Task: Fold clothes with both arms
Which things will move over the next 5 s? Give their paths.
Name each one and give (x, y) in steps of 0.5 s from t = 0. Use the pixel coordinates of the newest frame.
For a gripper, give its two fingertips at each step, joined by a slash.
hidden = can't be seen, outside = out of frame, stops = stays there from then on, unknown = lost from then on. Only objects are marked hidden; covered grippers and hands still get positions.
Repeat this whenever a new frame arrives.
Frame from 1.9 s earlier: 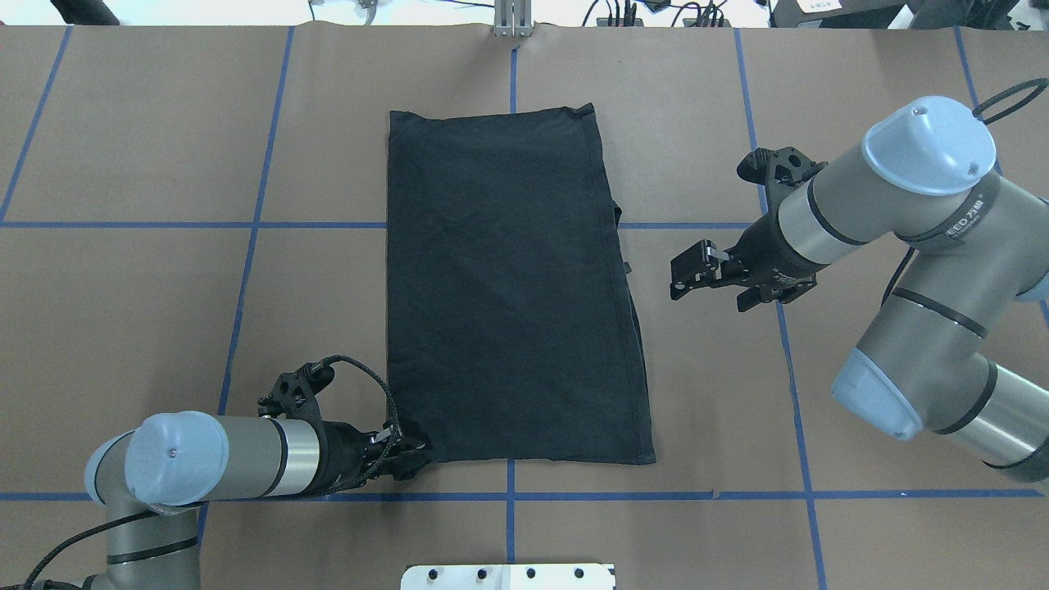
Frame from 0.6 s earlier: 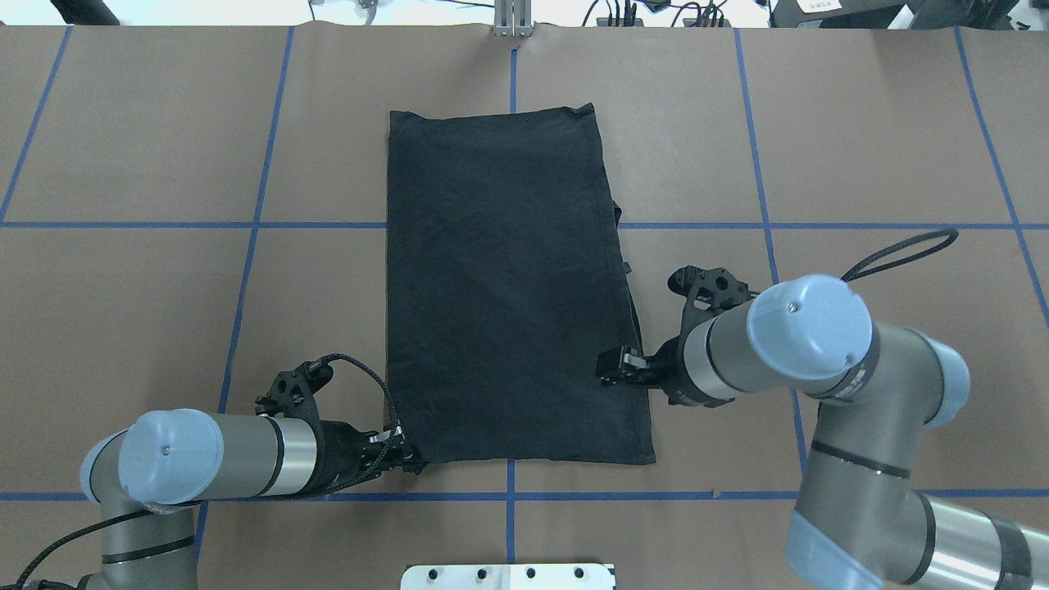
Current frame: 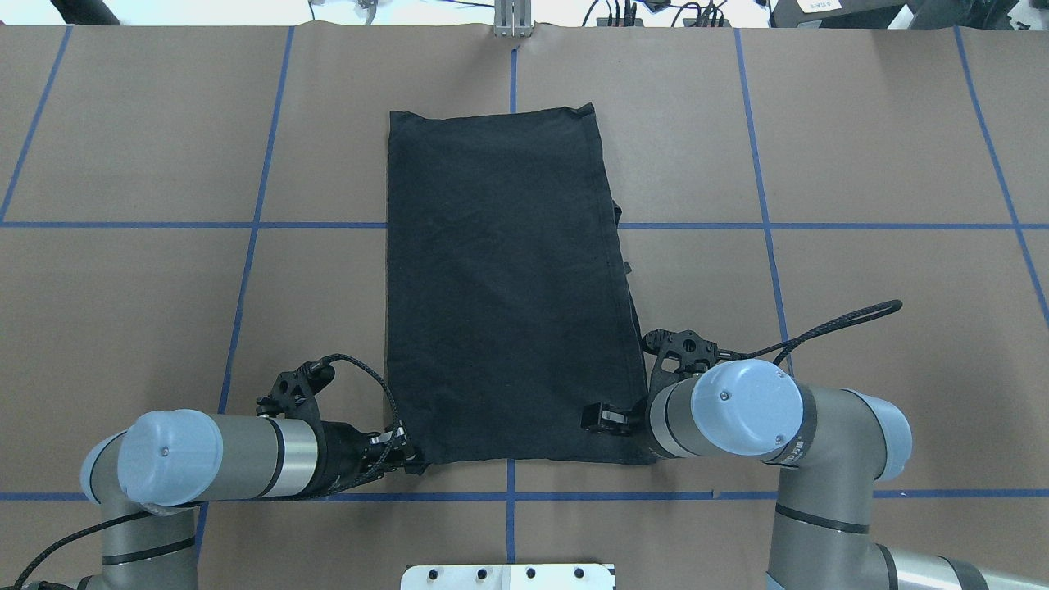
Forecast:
black folded shirt: (510, 290) (510, 290) (510, 290) (509, 291) (506, 297) (502, 302) (505, 320) (510, 341) (513, 324) (510, 284) (502, 257)
robot's left gripper: (421, 456)/(422, 455) (421, 456)/(422, 456) (420, 456)/(421, 455) (419, 456)/(420, 455) (418, 455)/(419, 454) (408, 457)/(409, 457) (403, 504)/(404, 503) (409, 543)/(410, 542) (411, 441)/(412, 440) (400, 265)/(401, 264) (383, 187)/(384, 186)
robot's right gripper: (597, 426)/(657, 439) (599, 429)/(659, 441) (603, 429)/(655, 441) (618, 432)/(638, 437) (616, 430)/(617, 430) (612, 448)/(613, 448) (633, 506)/(634, 506) (643, 512)/(645, 512) (653, 388)/(654, 388) (635, 266)/(637, 267) (616, 197)/(618, 198)

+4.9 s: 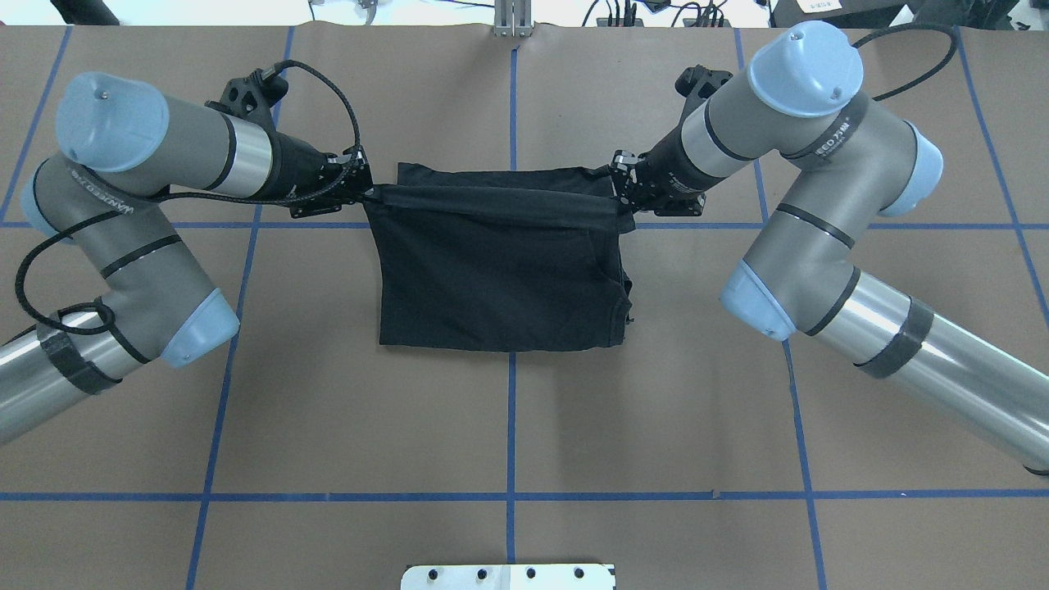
robot's left gripper: (380, 197)/(381, 197) (392, 178)/(393, 177) (390, 168)/(406, 156) (367, 165)/(411, 129) (365, 169)/(409, 133) (362, 171)/(406, 136) (360, 173)/(404, 137) stops
robot's right gripper: (622, 210)/(624, 210) (610, 186)/(611, 187) (605, 181)/(613, 185) (586, 161)/(635, 187) (556, 206)/(611, 221) (553, 254)/(593, 255) (562, 255)/(599, 252) (566, 248)/(601, 245) (559, 243)/(590, 240) (562, 241)/(593, 238) (577, 242)/(579, 241)

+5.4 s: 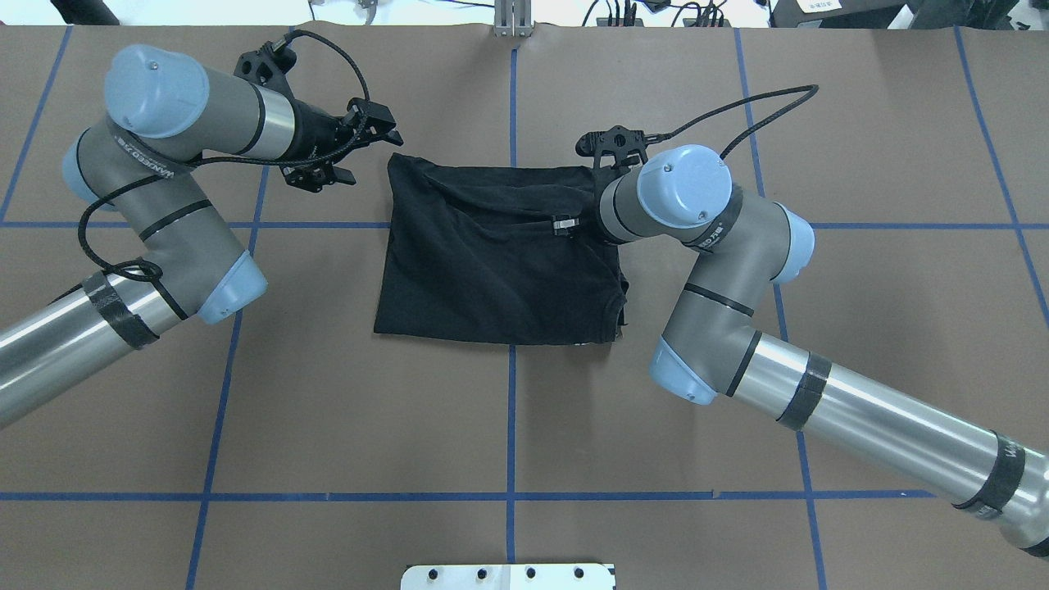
robot's left gripper: (355, 177)/(399, 141) (358, 179)/(402, 144) (359, 180)/(403, 144) (359, 175)/(403, 139) (327, 154)/(373, 123) (229, 159)/(279, 143) (93, 128)/(149, 123) outside/(1, 133) outside outside outside
robot's right gripper: (575, 231)/(576, 231) (581, 204)/(582, 204) (589, 198)/(589, 198) (583, 187)/(602, 187) (620, 146)/(676, 144) (764, 141)/(823, 134) (884, 177)/(947, 172) (968, 200)/(1037, 200) outside outside outside

